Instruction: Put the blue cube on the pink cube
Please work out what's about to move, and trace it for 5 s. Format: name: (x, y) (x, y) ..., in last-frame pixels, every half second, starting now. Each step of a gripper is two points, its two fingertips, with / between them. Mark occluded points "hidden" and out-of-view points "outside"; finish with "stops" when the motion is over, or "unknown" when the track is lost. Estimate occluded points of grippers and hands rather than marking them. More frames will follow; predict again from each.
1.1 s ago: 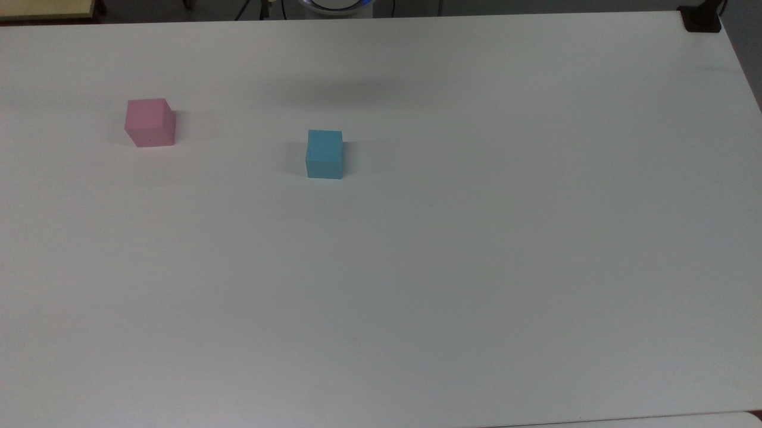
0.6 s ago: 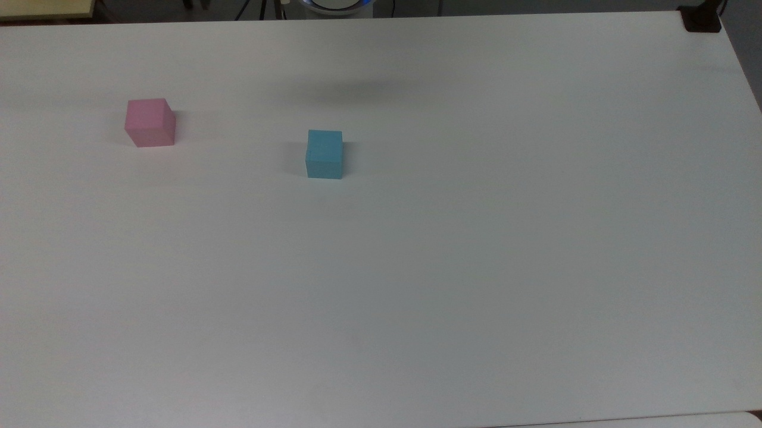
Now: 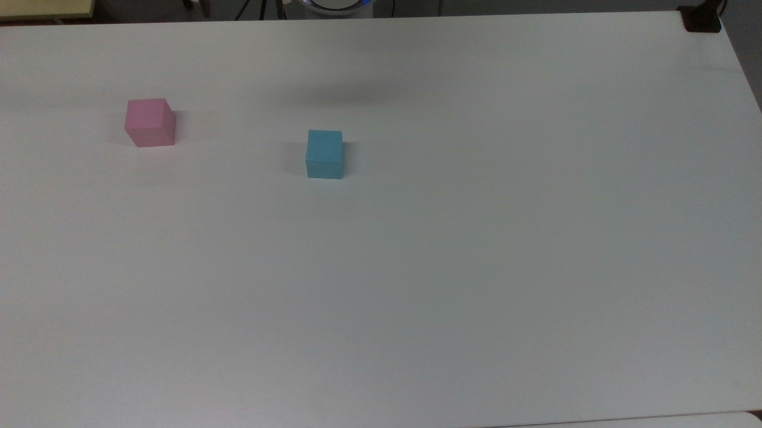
blue cube: (325, 155) (325, 155) (325, 155) (325, 155) (325, 155) (308, 141) (284, 121) (199, 54) (140, 63) (132, 84) (131, 99)
black robot gripper: (207, 17)/(283, 23) (212, 44)/(279, 39) (237, 91)/(297, 92) (264, 130)/(320, 135) (290, 145)/(343, 151) (284, 135)/(330, 144) (265, 115)/(303, 127) (174, 46)/(221, 57) (113, 54)/(160, 67) (107, 78)/(151, 90) (103, 93)/(149, 102)

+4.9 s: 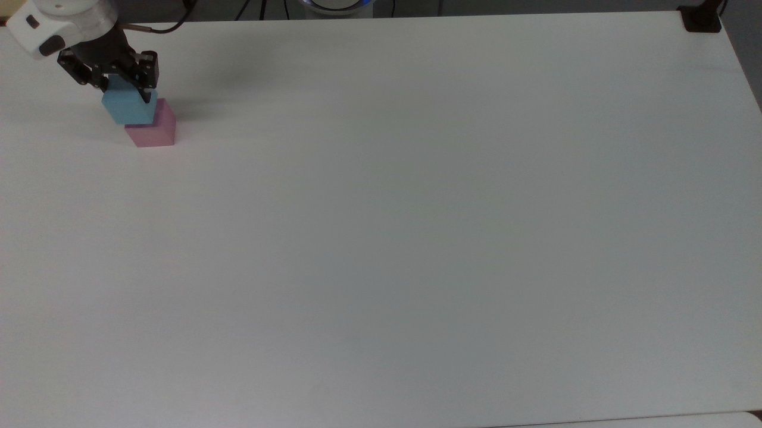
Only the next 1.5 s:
black robot gripper: (105, 92)/(148, 102) (99, 98)/(155, 103) (83, 52)/(144, 61) outside

